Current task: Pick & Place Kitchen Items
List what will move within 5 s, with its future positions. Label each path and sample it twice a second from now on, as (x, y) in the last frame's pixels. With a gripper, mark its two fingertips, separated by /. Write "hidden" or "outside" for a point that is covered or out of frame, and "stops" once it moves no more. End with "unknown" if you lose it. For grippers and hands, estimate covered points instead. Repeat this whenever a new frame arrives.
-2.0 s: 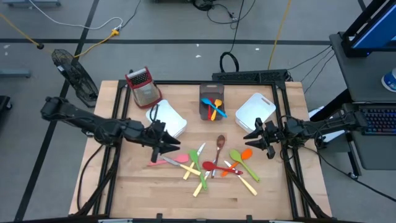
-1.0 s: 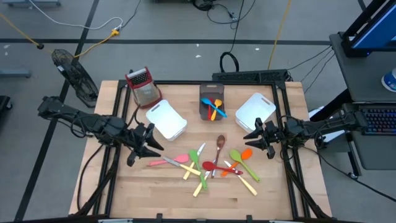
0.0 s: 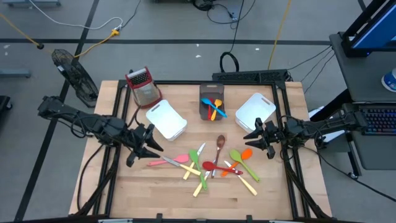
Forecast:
robot's left gripper: (164, 151)/(161, 157) (163, 153)/(160, 158) (161, 158)/(160, 163) (164, 163)/(163, 168) (163, 160)/(163, 165) (164, 158)/(164, 164) (166, 156)/(167, 161) (178, 145)/(179, 148) (190, 146)/(190, 145) (198, 164)/(199, 162) (199, 160)/(200, 158)
robot's right gripper: (245, 143)/(244, 139) (245, 143)/(244, 139) (245, 143)/(244, 139) (245, 143)/(244, 139) (245, 143)/(244, 139) (244, 139)/(243, 134) (244, 135)/(243, 131) stops

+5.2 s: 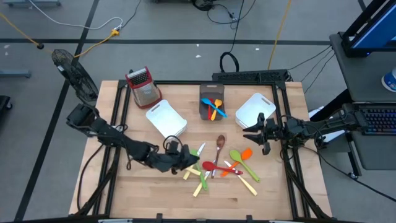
cream-handled knife: (181, 165) (181, 165) (181, 165) (181, 165) (181, 165) (181, 165) (181, 165) (181, 166) (180, 168) (178, 171) (177, 157)
robot's left gripper: (198, 162)/(200, 159) (188, 164)/(191, 160) (193, 169)/(196, 165) (191, 174)/(195, 170) (187, 170)/(191, 166) (185, 171)/(189, 167) (184, 170)/(188, 166) (185, 172)/(189, 169) (184, 170)/(186, 169) (182, 174)/(184, 173) (186, 167)/(188, 165)

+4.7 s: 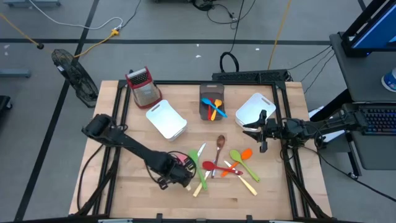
cream-handled knife: (177, 172) (178, 147) (163, 124) (161, 123) (163, 127) stops
robot's left gripper: (182, 177)/(184, 176) (183, 149)/(185, 148) (169, 128)/(170, 127) (167, 131)/(169, 130) (170, 136)/(171, 135) (169, 132)/(171, 131) (166, 136)/(173, 130) (168, 126)/(175, 120) (179, 121)/(185, 116) (194, 141)/(199, 139) (185, 170)/(193, 170)

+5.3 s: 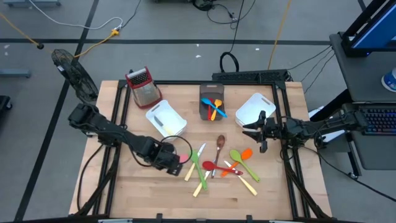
pink spatula: (170, 161) (170, 161) (170, 161) (170, 161) (170, 161) (170, 161) (171, 163) (171, 170) (170, 176) stops
robot's left gripper: (166, 167)/(174, 170) (168, 153)/(173, 161) (176, 158)/(181, 166) (180, 155)/(185, 163) (182, 153)/(185, 161) (182, 156)/(185, 164) (182, 160)/(184, 163) (179, 165)/(180, 167) (180, 168)/(181, 169) (182, 165)/(182, 165) (183, 163)/(183, 163)

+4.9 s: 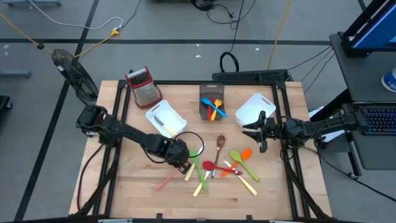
pink spatula: (172, 175) (173, 175) (175, 172) (178, 168) (179, 164) (179, 159) (187, 147) (189, 143) stops
robot's left gripper: (183, 163)/(183, 163) (183, 164)/(183, 164) (183, 161)/(183, 161) (183, 156)/(183, 156) (181, 153)/(181, 153) (182, 150)/(182, 150) (187, 145)/(187, 145) (187, 142)/(187, 142) (196, 138)/(198, 139) (205, 137)/(213, 141) (205, 133)/(210, 141)
robot's right gripper: (243, 132)/(243, 127) (243, 132)/(243, 127) (243, 132)/(243, 127) (243, 132)/(243, 127) (243, 132)/(243, 127) (243, 132)/(243, 127) (241, 134)/(240, 130) (235, 137)/(235, 133) stops

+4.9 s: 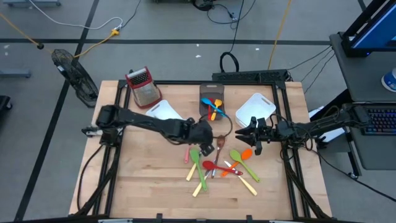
cream-handled knife: (164, 127) (164, 127) (164, 127) (164, 127) (164, 127) (164, 127) (165, 127) (165, 127) (168, 130) stops
white plastic container: (166, 120) (166, 120) (166, 120) (166, 120) (166, 120) (166, 120) (167, 120) (167, 120) (169, 123) (171, 126) (171, 127)
robot's left gripper: (205, 132)/(211, 140) (197, 128)/(202, 135) (195, 122)/(199, 129) (194, 123)/(198, 131) (192, 122)/(198, 133) (195, 118)/(199, 132) (192, 120)/(195, 134) (193, 122)/(196, 136) (194, 128)/(197, 141) (201, 131)/(204, 144) (198, 130)/(202, 143)

